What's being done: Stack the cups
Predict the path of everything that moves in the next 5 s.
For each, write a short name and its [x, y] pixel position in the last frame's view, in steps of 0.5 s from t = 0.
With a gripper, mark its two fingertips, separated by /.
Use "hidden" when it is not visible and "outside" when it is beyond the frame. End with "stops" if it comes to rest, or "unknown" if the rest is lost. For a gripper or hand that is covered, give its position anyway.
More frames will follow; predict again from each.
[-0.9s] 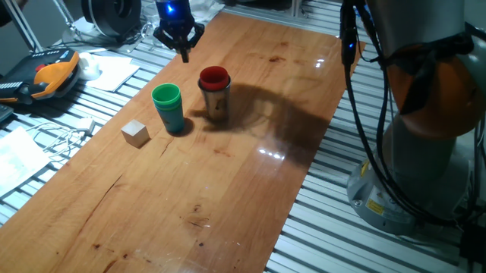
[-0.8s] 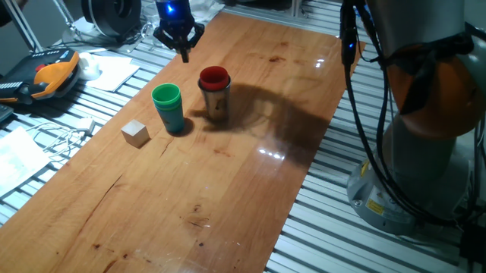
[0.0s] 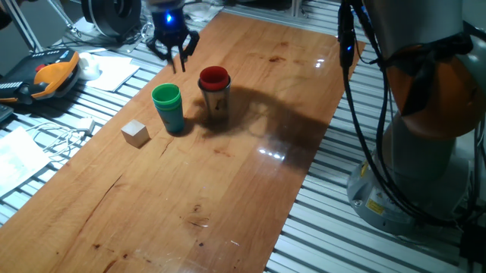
nested green and blue cups: [169, 108] [169, 108] [169, 108] [169, 108] [168, 109] [166, 105] [166, 93] [172, 72] [174, 62] [183, 46] [195, 39]
gripper: [172, 75]/[180, 73] [170, 81]/[180, 78] [169, 87]/[179, 85] [169, 95]/[179, 92] [171, 99]/[180, 96] [173, 96]/[175, 96] [180, 77]/[182, 77] [185, 55]/[188, 54] [185, 53]/[187, 53] [195, 36]/[197, 35] [206, 29]/[208, 29]

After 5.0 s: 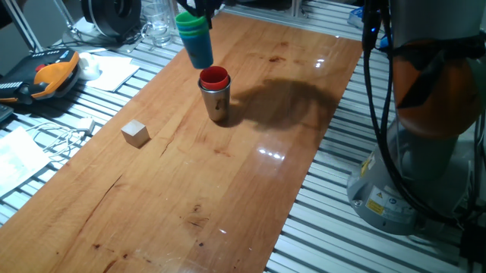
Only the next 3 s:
nested green and blue cups: [195, 39] [200, 47] [206, 53] [208, 59] [210, 64] [212, 70] [213, 76]
gripper: [206, 29]/[208, 29] [211, 36]/[213, 36] [216, 43]/[218, 42] [219, 51]/[221, 50] [218, 52]/[221, 51] [212, 49]/[222, 46] [208, 29]/[212, 27]

